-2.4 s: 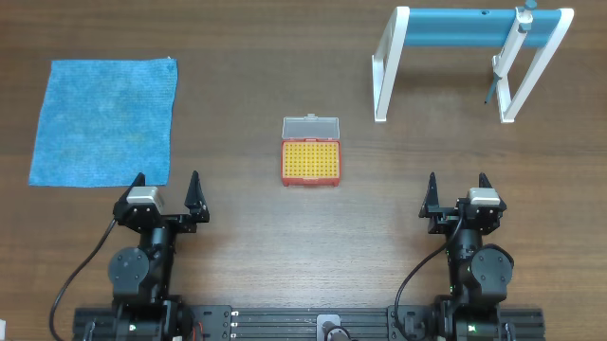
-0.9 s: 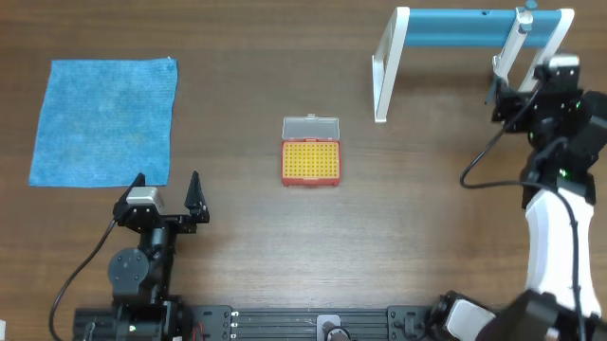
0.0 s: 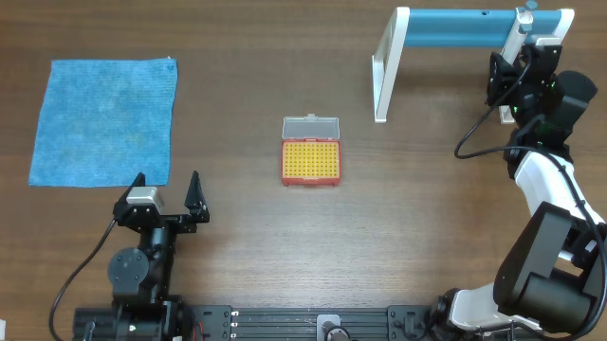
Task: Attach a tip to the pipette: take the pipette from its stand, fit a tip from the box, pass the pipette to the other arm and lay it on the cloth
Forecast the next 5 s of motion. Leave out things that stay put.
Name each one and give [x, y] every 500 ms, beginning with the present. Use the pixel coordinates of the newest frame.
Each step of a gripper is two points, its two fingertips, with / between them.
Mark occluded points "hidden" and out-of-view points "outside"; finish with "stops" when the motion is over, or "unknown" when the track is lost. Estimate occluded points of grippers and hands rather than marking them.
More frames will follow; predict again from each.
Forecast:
white and blue pipette: [511, 49] [513, 48] [427, 43] [320, 105] [298, 122] stops
right gripper: [493, 52]/[531, 51] [497, 52]/[519, 54] [406, 54]/[424, 53] [305, 112]/[321, 108] [286, 128]/[301, 123] [287, 131]/[302, 125] [287, 132]/[303, 126] [286, 133]/[302, 127] stops

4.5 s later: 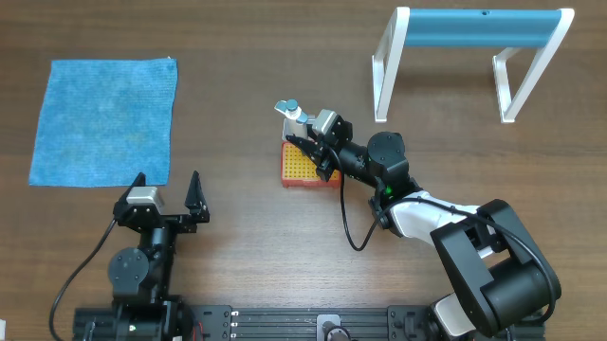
white and blue pipette: [296, 126] [297, 126] [291, 101] [290, 95] [293, 134] [276, 149] [275, 157] [275, 164] [225, 160] [142, 130] [120, 91]
yellow pipette tip: [303, 157] [305, 158] [291, 159] [282, 178] [303, 221] [294, 234] [290, 242] [285, 251] [231, 253] [142, 224] [114, 164]
left gripper: [141, 172]/[195, 170] [141, 172]/[195, 170] [141, 172]/[195, 170] [153, 172]/[197, 175] [218, 159]/[221, 180] [287, 119]/[291, 133] [287, 127]/[291, 136] [286, 135]/[290, 139] [236, 128]/[243, 133] [148, 101]/[160, 108] [116, 78]/[131, 79]
right gripper: [285, 136]/[301, 130] [286, 137]/[302, 131] [276, 118]/[289, 109] [273, 115]/[282, 106] [282, 156]/[285, 144] [277, 163]/[281, 152] [322, 138]/[327, 122] [368, 112]/[373, 91] [414, 85]/[444, 70] [444, 93]/[507, 95] [448, 156]/[506, 166]

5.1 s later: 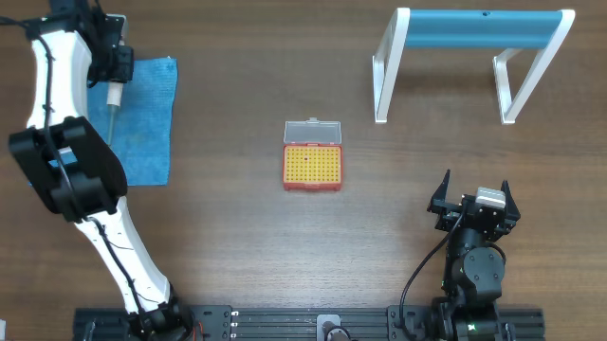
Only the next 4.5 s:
white and blue pipette: [116, 83] [137, 99] [148, 103] stops
yellow pipette tip: [108, 152] [136, 161] [147, 163] stops
left gripper: [110, 73]/[125, 73] [130, 79]/[145, 79] [135, 74]/[163, 74] outside [75, 160]/[151, 156] [131, 166]/[189, 165] [146, 171]/[201, 172] stops

